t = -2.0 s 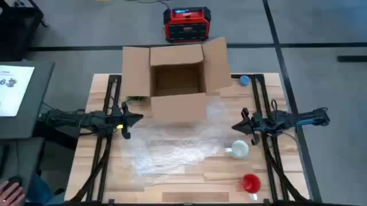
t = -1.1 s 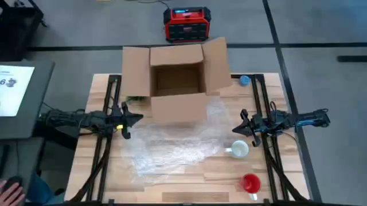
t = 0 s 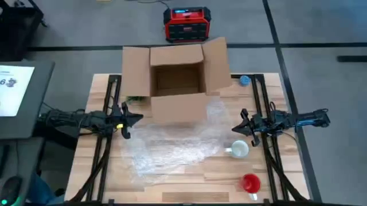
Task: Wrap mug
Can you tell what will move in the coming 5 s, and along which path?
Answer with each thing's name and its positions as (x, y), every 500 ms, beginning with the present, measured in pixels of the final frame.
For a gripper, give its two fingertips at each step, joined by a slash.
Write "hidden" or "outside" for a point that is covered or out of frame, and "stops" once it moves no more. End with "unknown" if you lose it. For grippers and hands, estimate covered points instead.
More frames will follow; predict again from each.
left gripper: (143, 116)/(143, 117) (143, 116)/(143, 117) (143, 117)/(143, 118) (141, 126)/(141, 128) (139, 135)/(138, 137) (132, 145)/(124, 155) (131, 151)/(121, 163) (134, 154)/(124, 166) (135, 159)/(128, 167) (135, 166)/(133, 168) (146, 173)/(144, 175)
right gripper: (232, 129)/(232, 130) (232, 129)/(232, 130) (232, 129)/(232, 130) (234, 133)/(235, 135) (237, 137)/(237, 141) (232, 136)/(234, 148) (231, 136)/(233, 148) (226, 136)/(228, 148) (217, 138)/(218, 148) (206, 140)/(207, 144) (211, 133)/(211, 135)

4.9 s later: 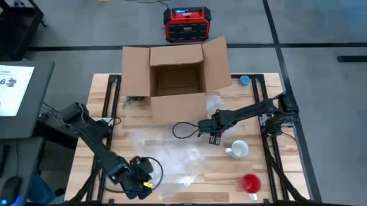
bubble wrap sheet: (177, 142) (180, 143) (182, 143) (190, 140) (192, 140) (189, 140) stops
left gripper: (143, 172)/(142, 174) (156, 176)/(154, 177) (146, 172)/(144, 173) (151, 155)/(144, 167) (149, 149)/(147, 152) (130, 150)/(127, 154) (134, 150)/(130, 159) (150, 151)/(153, 158) (157, 151)/(159, 159) (164, 151)/(166, 159) (166, 151)/(167, 159)
right gripper: (211, 133)/(212, 135) (209, 134)/(209, 136) (205, 140)/(205, 142) (210, 132)/(209, 140) (200, 148)/(201, 153) (204, 147)/(204, 154) (200, 150)/(202, 158) (207, 151)/(208, 159) (221, 151)/(223, 159) (236, 151)/(238, 159) (236, 151)/(237, 155)

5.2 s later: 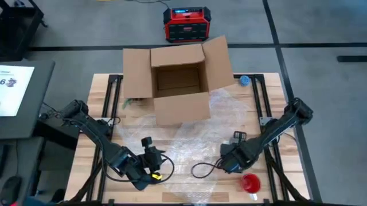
right gripper: (235, 151)/(235, 153) (209, 151)/(210, 154) (204, 148)/(205, 154) (209, 150)/(210, 159) (212, 154)/(213, 162) (208, 151)/(210, 160) (204, 147)/(206, 156) (206, 150)/(206, 153) (205, 153)/(206, 159) (214, 146)/(216, 151) (226, 135)/(229, 141)

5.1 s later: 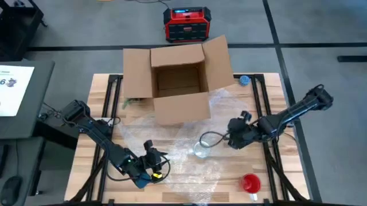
bubble wrap sheet: (188, 140) (188, 140) (187, 140) (186, 140) (186, 141) (184, 143) (181, 146) (180, 148) stops
left gripper: (168, 154)/(169, 162) (168, 153)/(169, 161) (169, 151)/(170, 158) (169, 152)/(170, 158) (169, 151)/(170, 158) (170, 150)/(171, 157) (171, 149)/(172, 155) (170, 148)/(171, 155) stops
right gripper: (229, 133)/(231, 138) (230, 115)/(230, 122) (229, 99)/(227, 107) (228, 101)/(227, 103) (230, 110)/(229, 113) (218, 131)/(218, 133) (206, 151)/(206, 154) (198, 169)/(198, 171) (196, 182)/(197, 184) (204, 181)/(205, 184) (205, 155)/(205, 157)

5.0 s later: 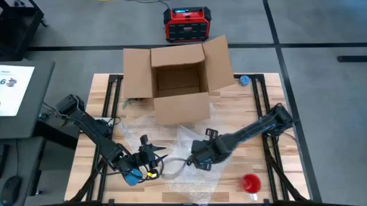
right gripper: (205, 153)/(205, 155) (202, 149)/(202, 151) (202, 148)/(202, 152) (201, 148)/(201, 153) (203, 148)/(203, 152) (204, 148)/(203, 153) (204, 148)/(203, 152) (210, 156)/(211, 160) (217, 163)/(218, 168) (208, 155)/(208, 160) (203, 150)/(203, 154)

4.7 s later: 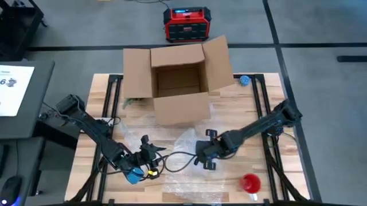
right gripper: (203, 151)/(203, 156) (203, 149)/(203, 153) (200, 148)/(200, 154) (204, 148)/(203, 152) (204, 148)/(203, 152) (205, 148)/(204, 152) (206, 148)/(206, 152) (205, 147)/(204, 153) (208, 146)/(207, 152) (212, 145)/(210, 151) (209, 147)/(208, 151)

